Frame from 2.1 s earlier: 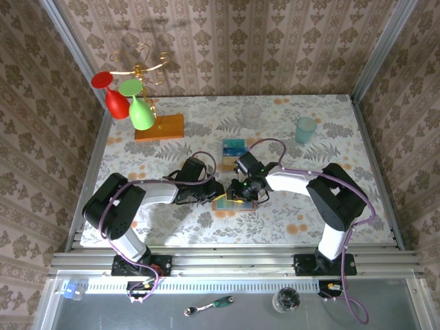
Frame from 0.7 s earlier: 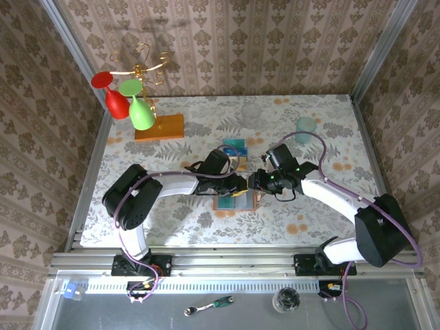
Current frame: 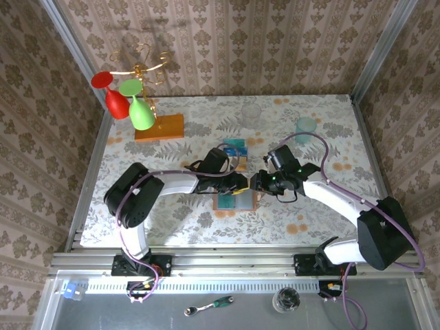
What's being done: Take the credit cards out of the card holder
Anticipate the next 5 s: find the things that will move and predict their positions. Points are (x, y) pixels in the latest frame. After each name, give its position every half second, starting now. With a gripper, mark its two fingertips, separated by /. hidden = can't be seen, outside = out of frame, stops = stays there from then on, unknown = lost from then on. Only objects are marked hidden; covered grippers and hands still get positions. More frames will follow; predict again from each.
robot's left gripper: (244, 189)/(248, 187) (227, 190)/(231, 187) (217, 195)/(220, 193) stops
robot's right gripper: (251, 186)/(258, 188) (239, 191)/(244, 192) (231, 192)/(235, 193) (234, 196)/(238, 197) (233, 196)/(237, 197) (230, 193)/(234, 194) (228, 197)/(232, 198) (229, 198)/(231, 199) (228, 197)/(233, 198) (230, 194)/(235, 195) (230, 193)/(235, 194)

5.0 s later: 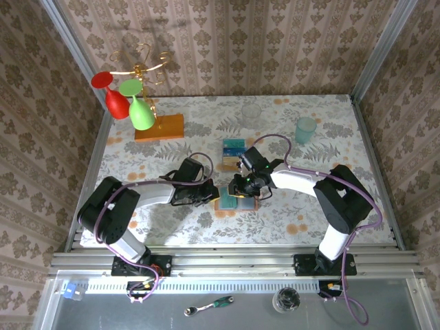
robot's left gripper: (219, 196)/(219, 196) (220, 196)/(221, 196) (221, 196)/(222, 196) (221, 196)/(222, 196) (221, 196)/(222, 196) (222, 196)/(222, 196) (221, 196)/(222, 196) (221, 196)/(222, 196) (222, 196)/(222, 196) (227, 192)/(227, 192) (226, 197)/(226, 197)
robot's right gripper: (230, 193)/(235, 194) (233, 194)/(237, 195) (233, 194)/(237, 195) (235, 195)/(238, 196) (235, 194)/(239, 196) (235, 195)/(239, 196) (235, 195)/(237, 196) (240, 194)/(242, 195) (243, 194)/(246, 195) (240, 195)/(243, 196) (239, 195)/(242, 196)

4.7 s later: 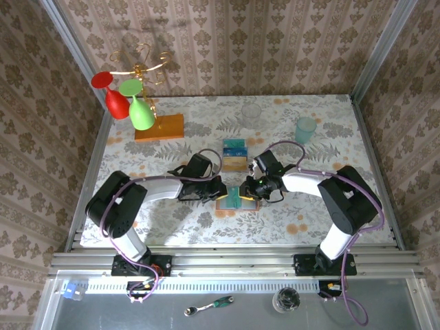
teal credit card: (234, 197) (234, 197) (233, 197) (236, 186) (239, 175) (243, 164) (238, 145) (235, 139) (234, 143) stops
robot's left gripper: (227, 194)/(227, 194) (226, 197)/(226, 197) (226, 197)/(226, 197) (225, 197)/(225, 197) (220, 197)/(221, 197) (217, 196)/(218, 196) (210, 189)/(210, 188) (197, 190)/(198, 190) (190, 190)/(191, 190) (176, 187)/(188, 180) (155, 180)/(177, 173)
robot's right gripper: (240, 195)/(243, 196) (237, 194)/(240, 195) (236, 194)/(238, 194) (243, 193)/(244, 194) (246, 180)/(246, 180) (245, 161)/(245, 161) (239, 142)/(239, 141) (236, 134)/(237, 134) (237, 136)/(238, 134) (245, 144)/(250, 134) (259, 152)/(276, 134)

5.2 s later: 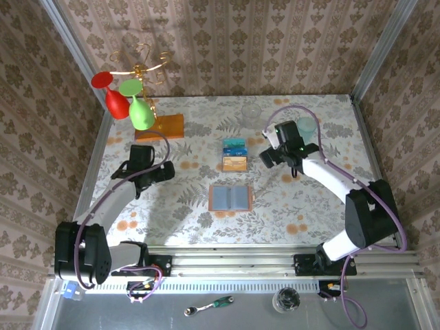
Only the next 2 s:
robot's left gripper: (145, 175)/(168, 169) (130, 163)/(155, 161) (126, 161)/(150, 158) (130, 159)/(154, 158) (131, 157)/(154, 156)
robot's right gripper: (267, 154)/(287, 140) (290, 156)/(314, 154) (296, 154)/(320, 155) stops

